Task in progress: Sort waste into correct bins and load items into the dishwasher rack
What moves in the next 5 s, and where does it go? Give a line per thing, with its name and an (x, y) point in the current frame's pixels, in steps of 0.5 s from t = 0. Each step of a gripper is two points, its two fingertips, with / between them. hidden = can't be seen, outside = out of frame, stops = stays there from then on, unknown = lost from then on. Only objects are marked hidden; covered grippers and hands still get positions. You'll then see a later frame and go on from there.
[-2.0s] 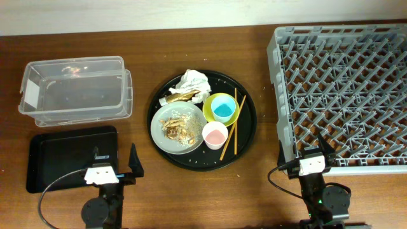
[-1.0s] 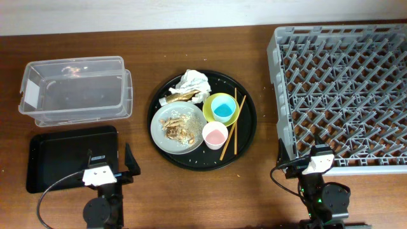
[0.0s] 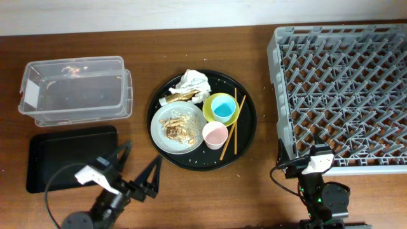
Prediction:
large crumpled white napkin: (191, 83) (191, 83) (191, 84) (187, 73) (121, 77) (104, 95) (104, 95) (104, 95) hidden (104, 95) (104, 95)
gold and brown wrapper: (182, 95) (182, 95) (182, 95) (182, 95) (182, 95) (182, 95) (182, 95) (175, 87) (151, 63) (83, 82) (81, 101)
robot's left gripper: (132, 140)/(160, 155) (135, 88)/(169, 88) (174, 71)/(198, 74) (188, 82)/(188, 82) (98, 46)/(98, 46) (88, 77)/(114, 58) (176, 77)/(204, 76) (169, 88)/(190, 98) (180, 92)/(180, 92) (67, 75)/(85, 54) (168, 63)/(199, 63)

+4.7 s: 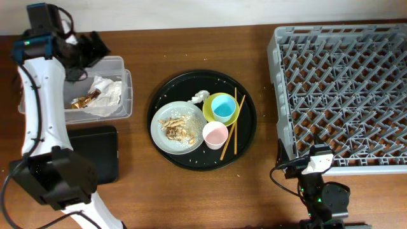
small white tissue scrap: (200, 97) (199, 97) (199, 98) hidden (160, 68) (110, 79) hidden (76, 87) stops
robot's left gripper: (81, 73)/(103, 50) (182, 86)/(209, 86) (184, 93)/(207, 91) (194, 97)/(211, 93) (195, 93)/(195, 93) (81, 83)/(89, 77) (74, 87)/(104, 66) (133, 158)/(162, 145) (136, 162)/(166, 149) (137, 155)/(166, 141) (74, 128)/(103, 105)
robot's right gripper: (280, 140)/(313, 136) (280, 140)/(313, 136) (280, 140)/(313, 136) (280, 140)/(313, 136) (280, 140)/(313, 136) (280, 140)/(313, 136) (280, 140)/(313, 136) (280, 140)/(313, 136) (280, 140)/(313, 136) (253, 161)/(270, 147) (264, 125)/(291, 116)

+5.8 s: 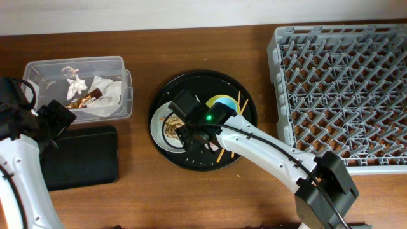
pink cup: (214, 136) (213, 132) (213, 123) (291, 80) (332, 76) (348, 80) (349, 90) (350, 101) stops
robot's right gripper: (186, 138)/(207, 127) (197, 145)/(212, 137) (201, 141)/(201, 141) (317, 70)/(317, 70) (355, 53)/(355, 54) (350, 73)/(350, 73) (361, 87)/(361, 90) (383, 74)/(383, 74) (358, 95)/(358, 95) (357, 88)/(357, 88) (358, 97)/(358, 97)

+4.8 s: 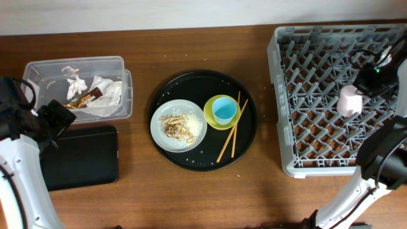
light blue cup: (224, 110) (224, 110) (224, 110) (225, 110) (225, 111) (237, 86) (365, 56) (373, 66) (389, 80) (389, 91) (385, 98)
robot's right gripper: (357, 92)/(357, 92) (339, 71)/(353, 79) (206, 115)/(225, 109) (211, 116)/(218, 115) (209, 98)/(225, 95) (214, 117)/(215, 117) outside (376, 61)/(376, 61) (393, 84)/(393, 85) outside outside

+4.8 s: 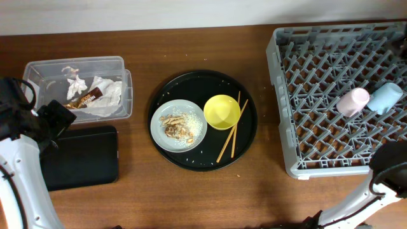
yellow bowl: (222, 112) (222, 112) (222, 112) (222, 112) (223, 112) (224, 113) (260, 97) (348, 58) (374, 87) (384, 111) (376, 127)
wooden chopstick: (233, 130) (233, 130) (233, 130) (233, 130) (232, 131) (232, 132) (228, 132) (218, 129) stops
robot's right gripper: (389, 44)/(402, 51) (403, 75)/(403, 75) (388, 89)/(388, 89) (231, 79)/(260, 72) (196, 94)/(213, 98) (201, 103)/(211, 106) (212, 87)/(212, 87) (333, 39)/(333, 39) (379, 84)/(379, 84) (386, 107)/(386, 107) (389, 124)/(389, 125)

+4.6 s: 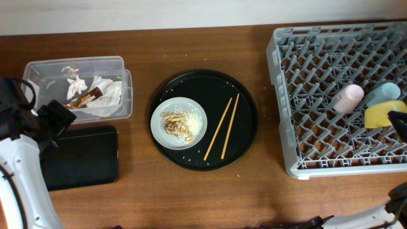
yellow bowl: (385, 114) (375, 129) (370, 135) (370, 139) hidden (370, 141) (370, 141) (370, 141) (370, 141) hidden hidden
wooden chopstick: (230, 126) (230, 126) (230, 126) (230, 126) (230, 126) (230, 126) (233, 127) (231, 126) (225, 125) (267, 94) (295, 77)
robot's right gripper: (389, 112)/(389, 112) (388, 125)/(388, 128) (403, 126)/(403, 126) (376, 136)/(376, 136) (321, 102)/(337, 115) (224, 124)/(242, 127) (230, 126)/(241, 129) (239, 123)/(245, 125) (222, 125)/(238, 129) (244, 120)/(244, 120) (296, 69)/(300, 69)

